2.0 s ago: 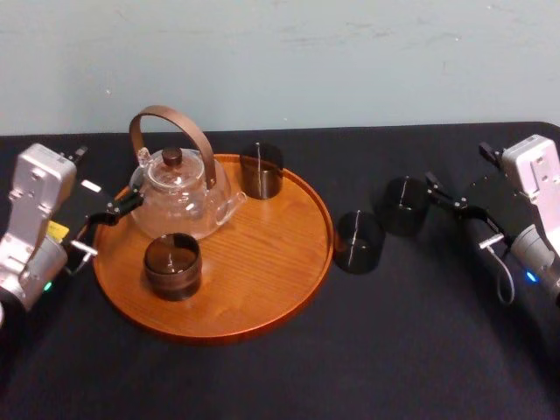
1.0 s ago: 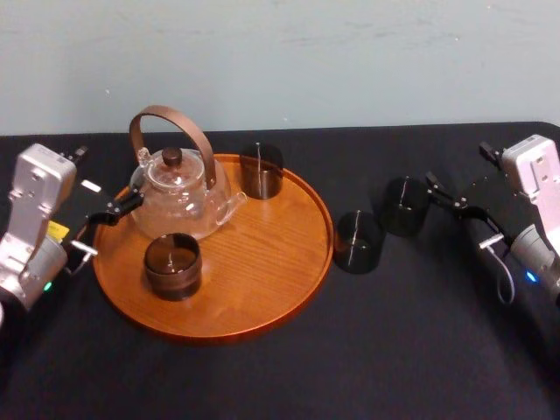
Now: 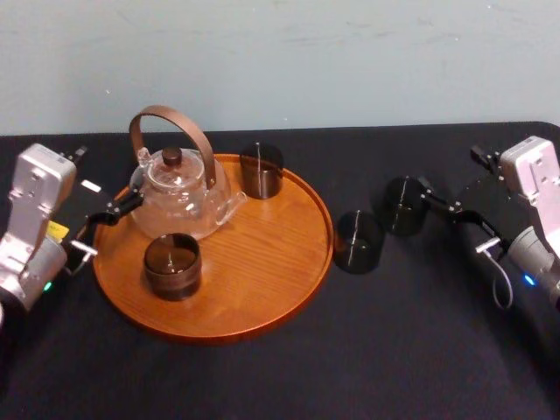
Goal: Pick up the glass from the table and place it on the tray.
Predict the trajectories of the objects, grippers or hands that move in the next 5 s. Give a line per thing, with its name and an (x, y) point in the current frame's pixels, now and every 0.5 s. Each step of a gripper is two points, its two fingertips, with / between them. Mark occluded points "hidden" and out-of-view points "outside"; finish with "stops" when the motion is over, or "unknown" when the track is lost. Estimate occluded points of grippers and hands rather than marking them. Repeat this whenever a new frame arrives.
robot's right gripper: (424, 174)/(473, 148) (405, 196)/(453, 167) (377, 218)/(422, 187) (356, 234)/(399, 202) (348, 243)/(390, 211) (346, 247)/(388, 215) (346, 253)/(386, 222) (349, 254)/(389, 225) (352, 257)/(392, 230) (346, 252)/(385, 226) (337, 244)/(376, 218)

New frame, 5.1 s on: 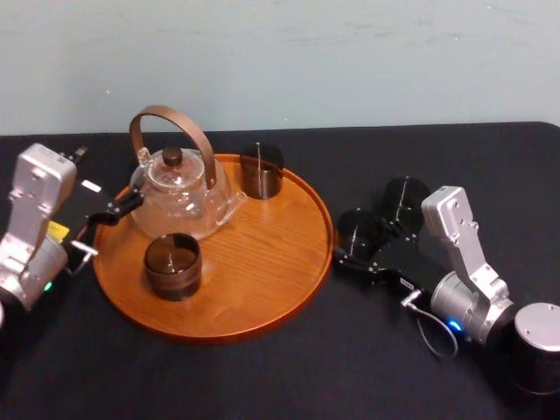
dark tinted glass: (360, 239) (359, 236) (359, 236) (360, 234) (356, 232) (331, 235) (291, 243) (266, 251) (256, 258) (248, 266) (244, 268)
robot's right gripper: (336, 244)/(374, 218) (330, 239)/(368, 213) (331, 239)/(369, 213) (333, 238)/(367, 214) (332, 233)/(368, 207) (302, 242)/(338, 213) (258, 251)/(293, 218) (235, 257)/(268, 224) (228, 266)/(261, 233) (221, 273)/(254, 240) (217, 276)/(249, 244)

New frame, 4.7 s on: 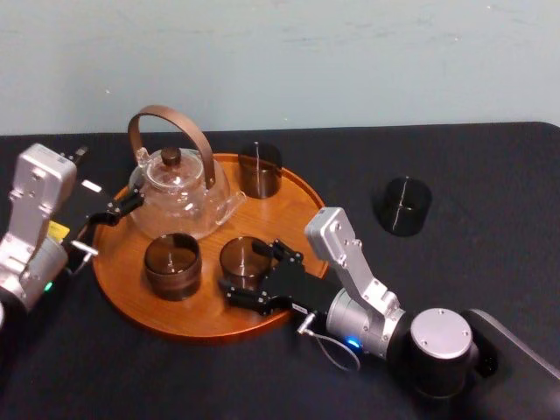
robot's right gripper: (219, 275)/(251, 243) (217, 277)/(249, 244) (219, 273)/(255, 236) (228, 261)/(265, 223) (259, 257)/(298, 220) (316, 256)/(356, 224) (341, 260)/(381, 231) (354, 254)/(395, 228) (392, 230)/(436, 211) (399, 215)/(443, 199) (392, 203)/(435, 189)

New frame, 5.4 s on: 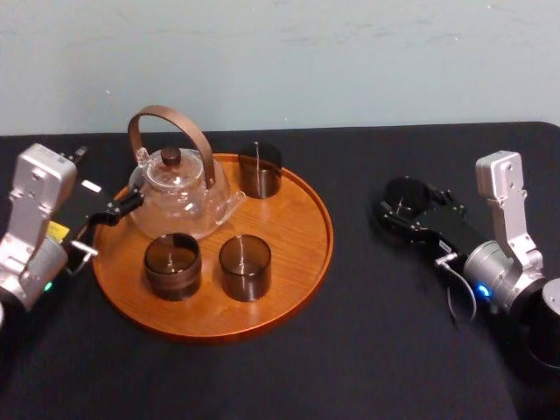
dark tinted glass: (405, 207) (404, 206) (404, 205) (402, 203) (400, 199) (374, 198) (348, 196) (324, 196) (307, 199) (301, 202) (297, 206)
robot's right gripper: (384, 201)/(426, 186) (380, 202)/(421, 187) (378, 203)/(419, 189) (380, 202)/(417, 189) (375, 197)/(412, 182) (352, 191)/(388, 172) (315, 195)/(351, 172) (298, 198)/(333, 175) (281, 204)/(315, 180) (273, 206)/(306, 182) (272, 207)/(307, 181)

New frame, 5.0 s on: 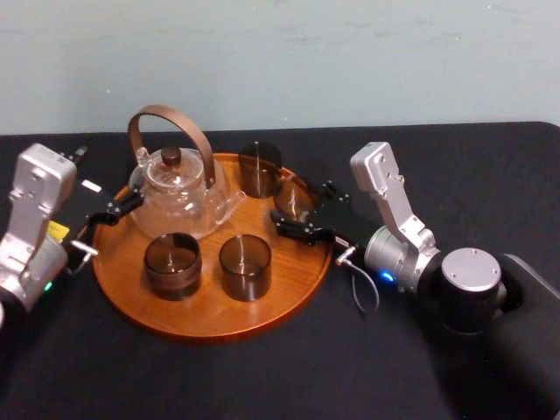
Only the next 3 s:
robot's right gripper: (272, 207)/(307, 181) (273, 205)/(310, 178) (285, 191)/(324, 162) (320, 187)/(361, 160) (367, 182)/(412, 158) (380, 185)/(425, 163) (379, 185)/(424, 162)

